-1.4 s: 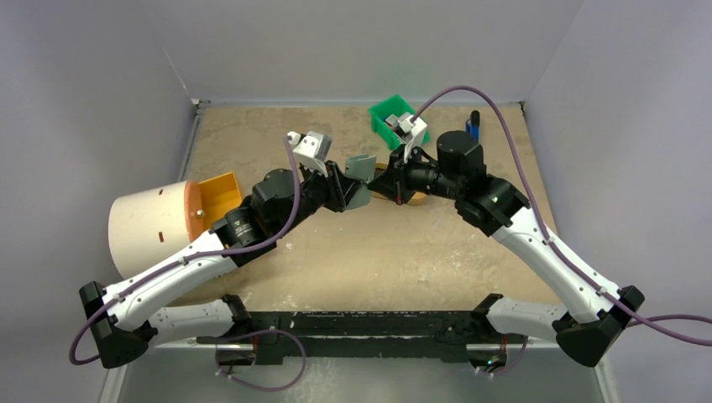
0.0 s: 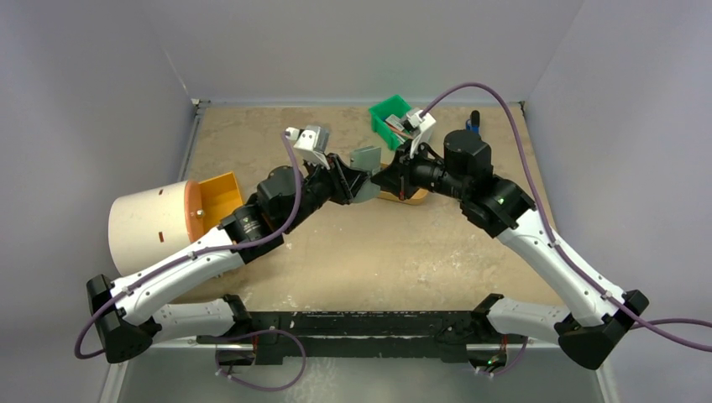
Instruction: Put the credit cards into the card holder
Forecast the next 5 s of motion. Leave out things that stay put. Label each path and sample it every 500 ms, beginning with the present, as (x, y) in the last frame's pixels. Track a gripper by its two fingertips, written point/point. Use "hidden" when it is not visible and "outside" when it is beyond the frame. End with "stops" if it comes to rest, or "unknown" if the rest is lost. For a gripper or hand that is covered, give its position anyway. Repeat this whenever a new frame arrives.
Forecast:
grey-green card holder: (365, 175) (363, 192) (361, 210) (372, 233) (378, 238) (373, 237) (366, 238) stops
robot's left gripper: (370, 175)/(375, 177) (370, 178)/(375, 180) (340, 185)/(345, 186) (371, 240)/(376, 241) (380, 235)/(384, 236) (366, 233)/(376, 233) (343, 226)/(363, 227) (349, 224)/(371, 226) (333, 232)/(346, 232) (345, 235)/(349, 235) (347, 236)/(351, 236)
robot's right gripper: (369, 179)/(369, 179) (366, 198)/(377, 185) (387, 206)/(403, 185) (387, 204)/(406, 192) (387, 209)/(406, 201) (384, 212)/(404, 208) (385, 214)/(405, 210) (384, 234)/(398, 234) (383, 242)/(388, 243) stops

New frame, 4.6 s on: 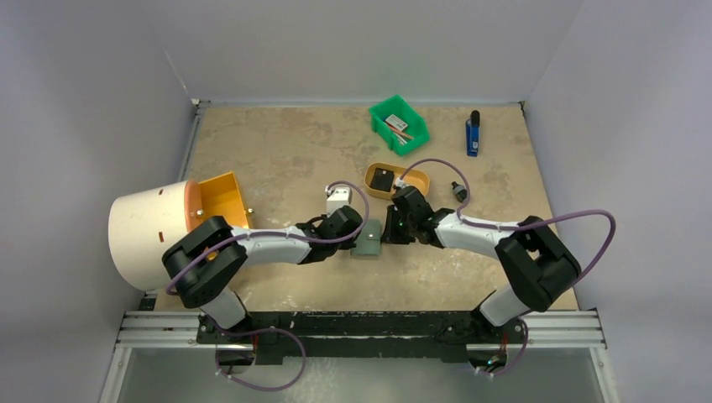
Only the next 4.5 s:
grey-green card holder: (366, 238) (368, 239) (367, 240) (366, 240) (368, 238) (378, 232) stops
robot's left gripper: (348, 236)/(351, 236) (340, 235)/(352, 235) (304, 204)/(326, 200) (277, 201)/(301, 194) (278, 203)/(302, 197) (281, 205)/(304, 199) (284, 205)/(307, 200) (295, 202)/(319, 193) (307, 199)/(336, 190) (306, 147)/(345, 144)
robot's right gripper: (382, 239)/(385, 239) (382, 239)/(389, 239) (349, 234)/(363, 227) (332, 256)/(344, 249) (341, 250)/(353, 245) (359, 246)/(372, 243) (361, 241)/(376, 238) (368, 206)/(390, 202) (394, 180)/(427, 183) (449, 119)/(485, 130)

